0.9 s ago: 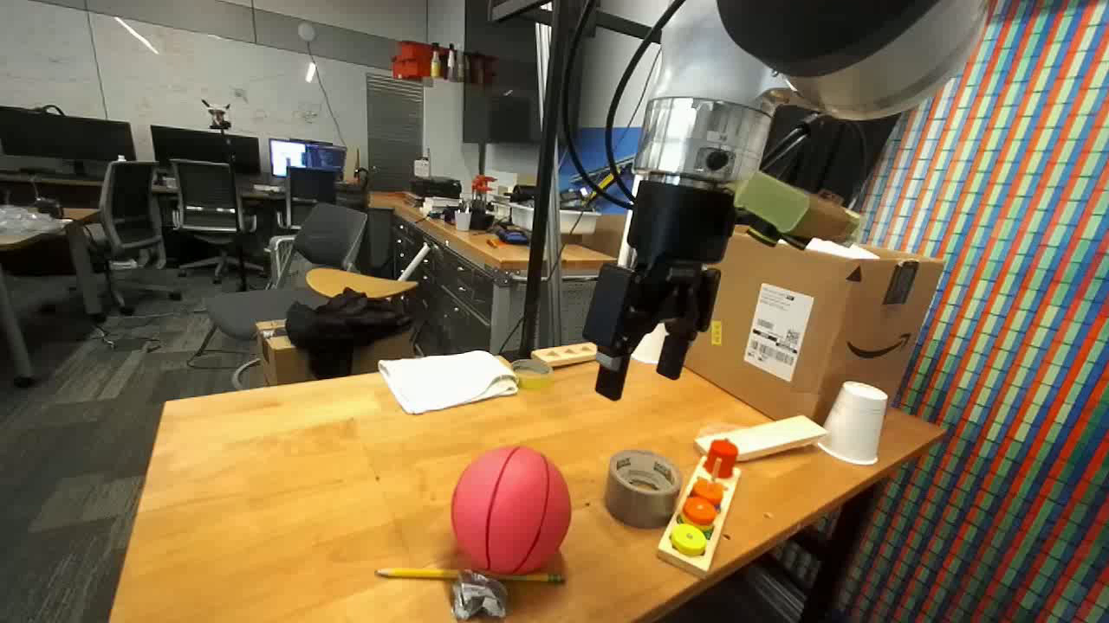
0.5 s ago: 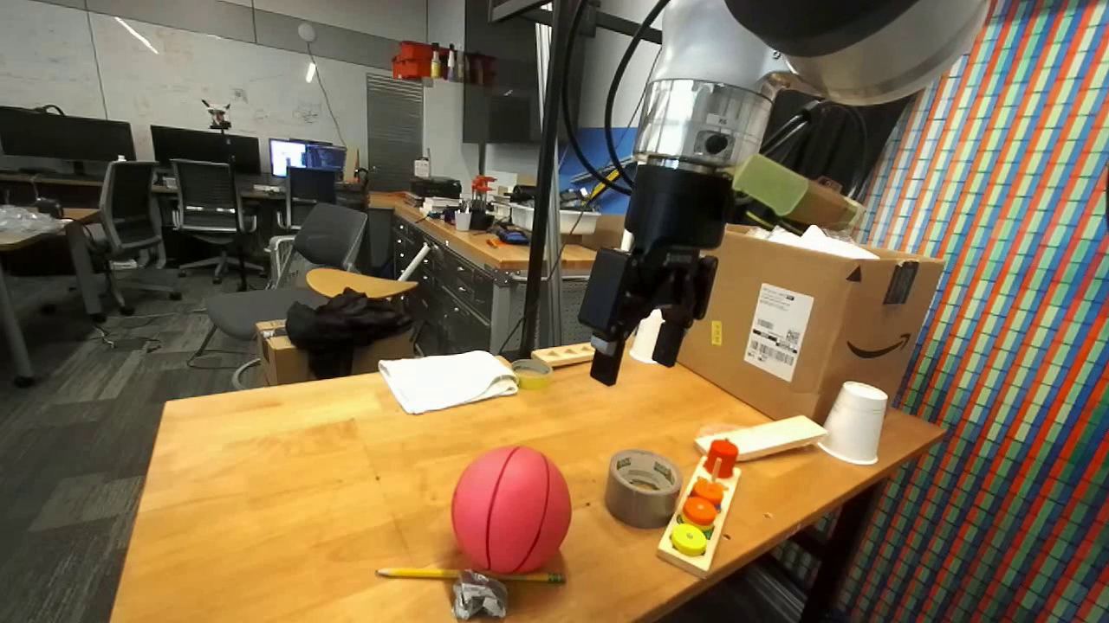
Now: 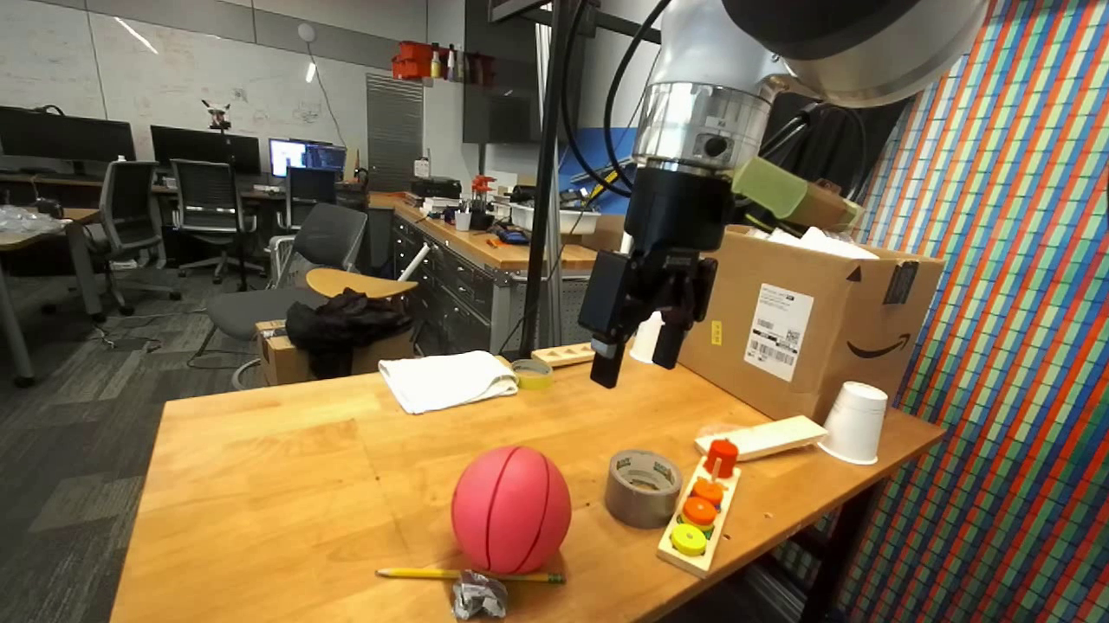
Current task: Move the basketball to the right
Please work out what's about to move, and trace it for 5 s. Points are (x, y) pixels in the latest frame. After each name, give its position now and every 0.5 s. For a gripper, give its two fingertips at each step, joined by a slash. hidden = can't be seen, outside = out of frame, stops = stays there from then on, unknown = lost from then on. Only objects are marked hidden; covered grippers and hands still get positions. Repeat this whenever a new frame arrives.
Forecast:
pink basketball: (511, 510) (511, 510) (511, 510) (511, 510) (517, 502) (521, 485) (519, 478) (515, 484) (511, 491) (509, 509) (511, 507)
gripper: (661, 364)/(606, 382) (610, 372)/(552, 404) (497, 423)/(431, 493) (469, 462)/(408, 525) (515, 477)/(462, 523) (530, 384)/(485, 408) (575, 379)/(536, 405) (598, 370)/(565, 412) (549, 398)/(514, 449) (495, 463)/(452, 528) (493, 547)/outside

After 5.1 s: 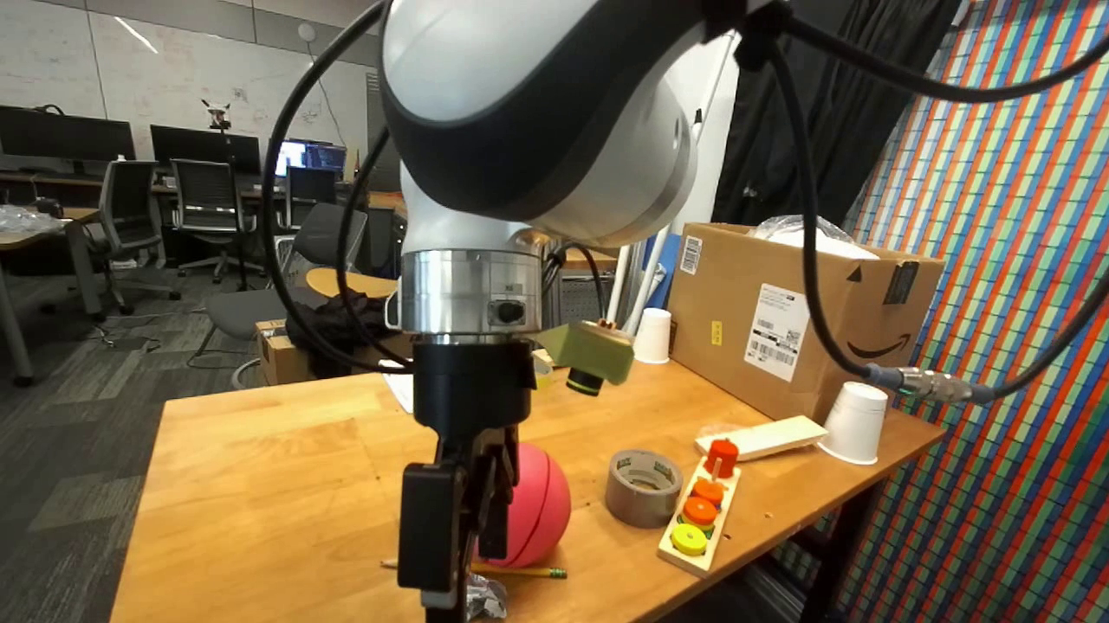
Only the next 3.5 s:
pink basketball: (511, 505) (513, 505) (517, 493) (522, 479) (539, 450) (591, 409) (653, 389) (704, 381)
gripper: (493, 555)/outside (492, 584)/outside (489, 575)/outside (487, 530)/(469, 580) (543, 385)/(539, 419) (573, 320)/(555, 350) (540, 391)/(507, 427) (541, 422)/(505, 459)

